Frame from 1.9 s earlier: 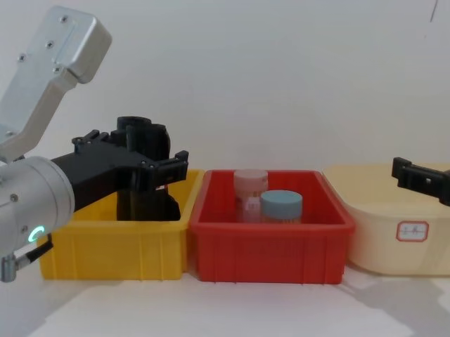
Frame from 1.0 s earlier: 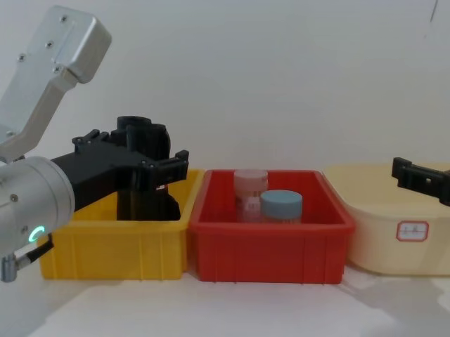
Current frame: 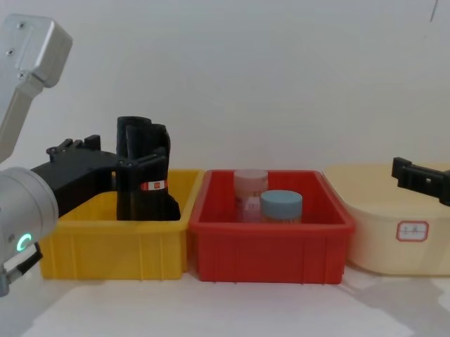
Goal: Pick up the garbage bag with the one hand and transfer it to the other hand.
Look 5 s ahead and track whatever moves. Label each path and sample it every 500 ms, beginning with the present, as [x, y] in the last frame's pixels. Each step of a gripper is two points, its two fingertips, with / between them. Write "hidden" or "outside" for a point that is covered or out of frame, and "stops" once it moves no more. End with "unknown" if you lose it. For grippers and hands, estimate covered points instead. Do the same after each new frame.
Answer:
black garbage bag roll: [150, 187] [150, 187] [151, 185] [153, 183] [155, 180] [178, 145] [224, 98] [302, 88] [337, 94] [363, 105] [375, 110]
robot's left gripper: [103, 140]/[165, 153] [108, 144]/[166, 155] [119, 149]/[174, 158] [131, 153]/[177, 159] [146, 150]/[173, 154] [164, 114]/[187, 118] [219, 54]/[241, 61] [301, 41]/[325, 47] [355, 59]/[380, 63] [373, 67]/[398, 71] [379, 70]/[404, 73]
robot's right gripper: [394, 161]/outside [394, 161]/outside [394, 161]/outside [394, 161]/outside [394, 161]/outside [394, 161]/outside [394, 161]/outside [394, 161]/outside [394, 161]/outside [391, 158]/outside [367, 160]/[431, 150]

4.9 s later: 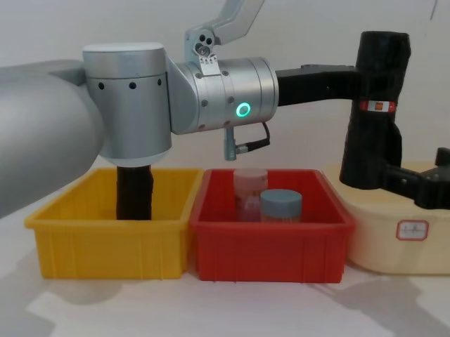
robot's left gripper: [378, 69]/[403, 73] [380, 71]/[405, 74] [381, 71]/[406, 74] [381, 71]/[406, 74] [381, 71]/[406, 74] [376, 70]/[413, 75] [367, 69]/[422, 76] [367, 69]/[422, 76] [367, 69]/[422, 76] [366, 69]/[422, 76] [339, 60]/[395, 69]
robot's right gripper: [372, 159]/[437, 148] [358, 158]/[421, 149] [348, 147]/[411, 140] [331, 143]/[392, 137] [328, 146]/[372, 141] [337, 143]/[367, 140] [347, 139]/[377, 137] [384, 147]/[413, 145] [443, 144]/outside outside [443, 107]/outside

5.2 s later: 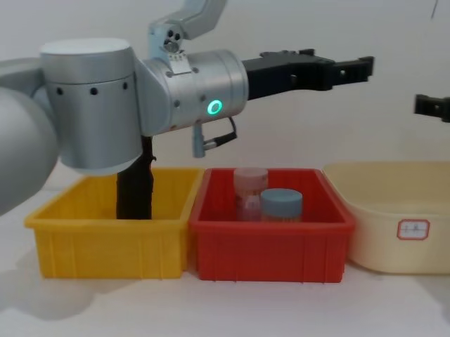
blue-lidded toothpick jar: [281, 224] [281, 224] [281, 224] [281, 224] [281, 224] [281, 224] [281, 224] [281, 224] [281, 224] [283, 220] [294, 207]
robot's left gripper: [318, 54]/[375, 63] [255, 35]/[314, 47] [190, 25]/[252, 38] [165, 27]/[229, 40] [156, 27]/[221, 40] stops
robot's right gripper: [419, 98]/outside [368, 98]/[427, 93] [326, 134]/[383, 126] [284, 170]/[341, 155] [258, 176]/[316, 158] [250, 185]/[306, 168] [249, 194]/[303, 178] [252, 194]/[305, 180] [252, 200]/[304, 185] [258, 202]/[297, 190] [264, 188]/[298, 179]

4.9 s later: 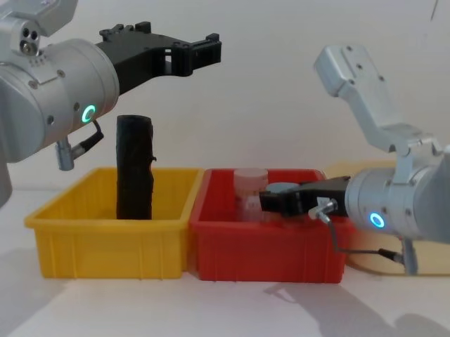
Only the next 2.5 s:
blue-lidded toothpick jar: [285, 217] [326, 168] [367, 119] hidden hidden hidden
robot's right gripper: [263, 195]/[297, 185] [280, 130]/[316, 125] [348, 75]/[385, 74] [376, 113]/[413, 107] [388, 140]/[436, 131] [396, 131]/outside

